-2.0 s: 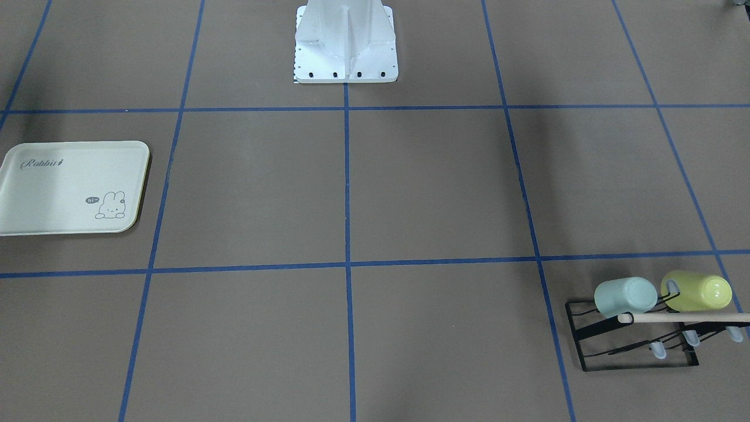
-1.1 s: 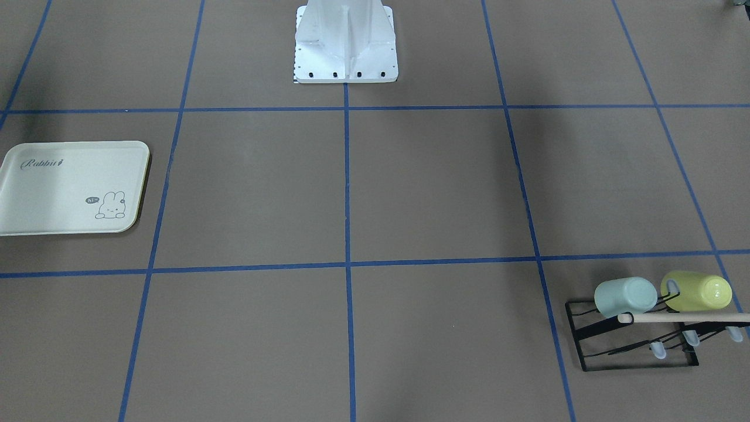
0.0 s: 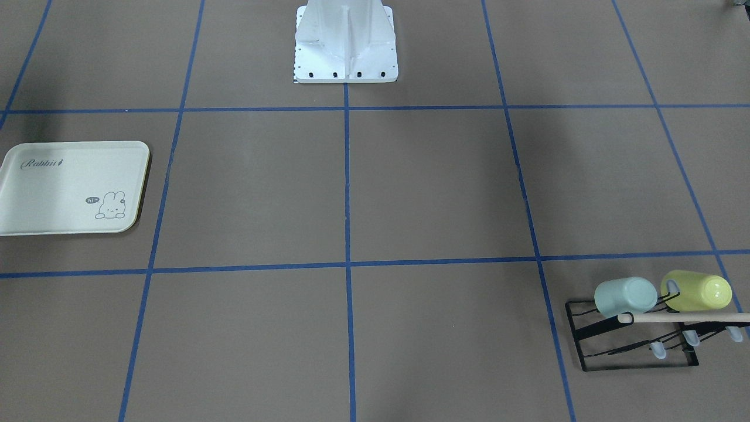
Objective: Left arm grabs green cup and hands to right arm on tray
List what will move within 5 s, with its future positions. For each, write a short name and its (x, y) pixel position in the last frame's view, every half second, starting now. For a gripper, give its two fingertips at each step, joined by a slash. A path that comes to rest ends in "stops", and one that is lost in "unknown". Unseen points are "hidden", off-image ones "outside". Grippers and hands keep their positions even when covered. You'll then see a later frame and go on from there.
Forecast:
robot's left gripper: outside outside outside outside/(749, 238) (749, 263)/(697, 245) (693, 268)/(644, 255) (668, 274)/(617, 266) (665, 279)/(612, 273) (660, 282)/(607, 277) (658, 287)/(605, 281) (657, 294)/(604, 288)

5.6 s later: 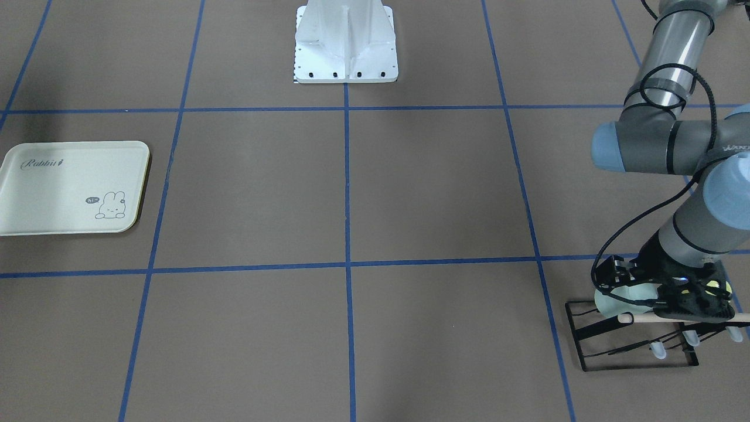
pale green cup: (626, 297) (626, 297) (626, 297) (629, 296) (633, 295) (641, 270) (631, 252) (599, 247) (561, 233) (502, 191) (443, 149)
robot's left gripper: (657, 294)/(604, 289) (654, 294)/(604, 288) (652, 294)/(606, 288) (646, 295)/(609, 290) (655, 296)/(617, 291) (667, 272)/(625, 267) (674, 239)/(630, 235) (649, 236)/(606, 235) (581, 228)/(544, 229) (507, 186)/(473, 185) (454, 132)/(423, 126)
robot's right gripper: outside outside outside outside outside outside outside outside outside (21, 178)/outside (53, 160)/(26, 179)

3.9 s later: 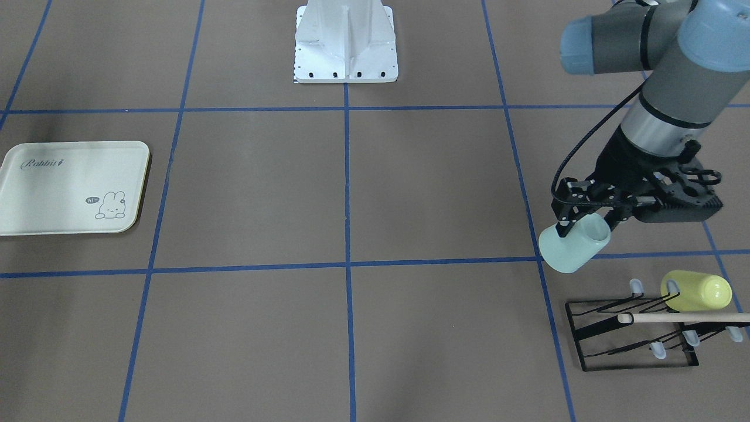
pale green cup: (574, 243) (515, 200) (456, 158) (399, 116) (375, 94) (350, 72) (327, 50) (315, 34) (305, 20) (300, 17) (297, 15)
robot's left gripper: (598, 231)/(560, 232) (522, 199)/(488, 199) (463, 141)/(432, 136) (423, 111)/(395, 101) (391, 95)/(365, 79) (372, 82)/(349, 61) (352, 56)/(331, 31) (339, 35)/(318, 8) (331, 27)/outside (327, 24)/outside (322, 19)/outside
robot's right gripper: outside (11, 180)/outside (46, 165)/(16, 182) (87, 141)/(68, 166) (154, 112)/(143, 147) (199, 70)/(198, 115) (215, 5)/(230, 61) outside/(255, 30) outside/(272, 16) outside/(276, 12) outside/(277, 12)

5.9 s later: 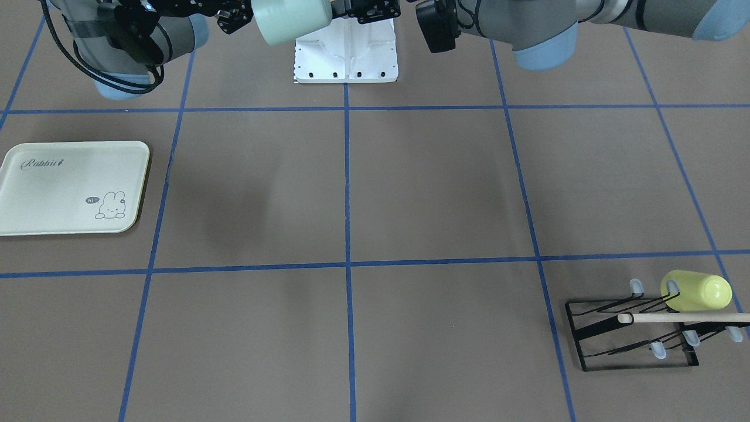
pale green cup: (292, 13) (284, 19) (276, 26) (257, 73) (234, 132) (212, 192) (168, 196) (118, 188) (69, 179) (52, 178) (40, 178)
robot's left gripper: (320, 15)/outside (315, 9)/outside (328, 17)/outside (351, 51)/(321, 15) (388, 112)/(353, 90) (451, 168)/(409, 156) (526, 193)/(480, 183) (620, 210)/(570, 197) (703, 216)/(652, 198) outside/(743, 193) outside
robot's right gripper: outside outside (267, 1)/(268, 3) (271, 55)/(271, 57) (271, 139)/(270, 140) (234, 193)/(233, 193) (170, 193)/(167, 193) (119, 179)/(117, 179) (92, 177)/(89, 177) (72, 178)/(70, 179) (62, 175)/(60, 175)

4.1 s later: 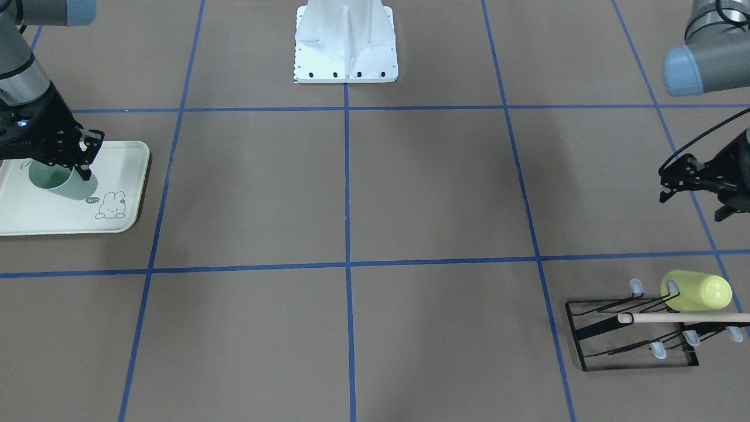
pale green cup: (62, 178) (50, 178) (38, 178) (36, 183) (40, 188) (46, 188) (53, 189) stops
robot's left gripper: (714, 217)/(664, 199) outside outside outside outside outside outside outside outside outside outside
robot's right gripper: (88, 177)/(86, 177) (70, 178)/(68, 178) (60, 175)/(58, 176) (50, 185)/(48, 185) (62, 189)/(59, 189) (80, 185)/(46, 186) (53, 170)/(3, 174) outside outside outside outside

